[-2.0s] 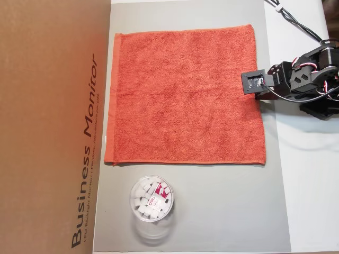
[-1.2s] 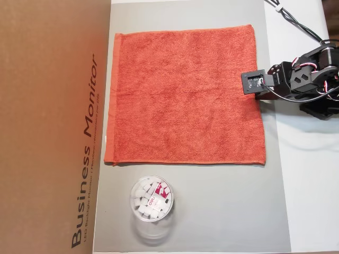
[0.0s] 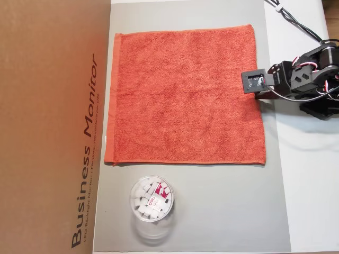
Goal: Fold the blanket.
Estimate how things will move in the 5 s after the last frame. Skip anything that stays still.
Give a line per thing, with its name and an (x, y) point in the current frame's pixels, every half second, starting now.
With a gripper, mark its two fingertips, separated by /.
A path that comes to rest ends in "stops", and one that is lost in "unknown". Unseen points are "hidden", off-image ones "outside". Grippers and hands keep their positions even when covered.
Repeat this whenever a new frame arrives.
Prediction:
gripper: (254, 96)/(254, 95) (256, 99)/(256, 99) (272, 122)/(271, 121) (283, 139)/(273, 135) (276, 154)/(260, 149) (271, 155)/(255, 152) (265, 160)/(250, 158) (262, 157)/(247, 151) (256, 156)/(242, 147) (250, 150)/(249, 149) (261, 151)/(261, 150)

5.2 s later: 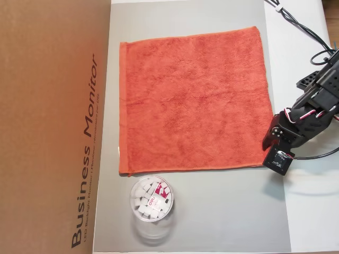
orange-red towel: (194, 103) (194, 105) (193, 103) (188, 99) (178, 92) (173, 87) (171, 85) (170, 82) (169, 81) stops
gripper: (267, 153)/(266, 153) (268, 157)/(267, 157) (264, 142)/(264, 142) (246, 120)/(245, 120) (223, 90)/(222, 90) (200, 57)/(200, 57) (176, 40)/(176, 39) (160, 26)/(160, 26) (144, 31)/(144, 31) (144, 31)/(144, 31) (138, 38)/(138, 38)

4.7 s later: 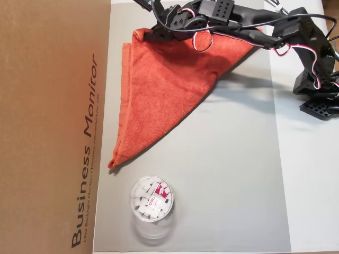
gripper: (143, 35)/(143, 35) (138, 39)/(138, 39) (137, 36)/(141, 35) (134, 35)/(142, 33) (137, 25)/(142, 15) (146, 15)/(151, 3) (176, 2)/outside outside (247, 2)/outside (258, 10)/(268, 14) (248, 24)/(257, 30)

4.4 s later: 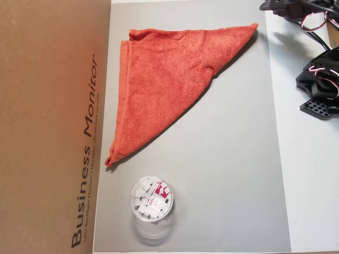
orange-red towel: (166, 79) (166, 79) (166, 79) (166, 79) (166, 79) (166, 79) (166, 79) (169, 76) (173, 74) (176, 69) (174, 67)
gripper: (260, 8)/(270, 11) (251, 22)/(261, 27) (243, 32)/(251, 37) (242, 28)/(250, 34) (235, 27)/(244, 32) (233, 30)/(241, 35) (231, 34)/(231, 34) (233, 33)/(233, 33) (241, 18)/(241, 18) outside outside

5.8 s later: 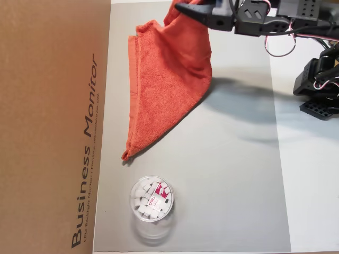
orange-red towel: (166, 70) (163, 79) (160, 87) (159, 91) (158, 95) (157, 100) stops
gripper: (174, 4)/(174, 4) (151, 34)/(151, 34) (146, 75)/(146, 75) (131, 105)/(131, 105) (135, 127)/(135, 127) (137, 141)/(137, 141) (138, 141)/(138, 141) (141, 145)/(134, 138) (142, 155)/(134, 144) (136, 143)/(130, 130) (146, 116)/(144, 110)

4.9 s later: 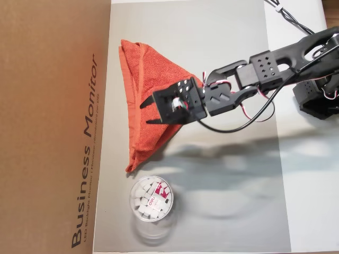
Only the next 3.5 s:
gripper: (143, 121)/(139, 110) (163, 86)/(163, 86) (193, 67)/(193, 67) (219, 74)/(219, 74) (229, 85)/(229, 85) (230, 90)/(230, 90) (240, 97)/(240, 97) (253, 101)/(253, 101)

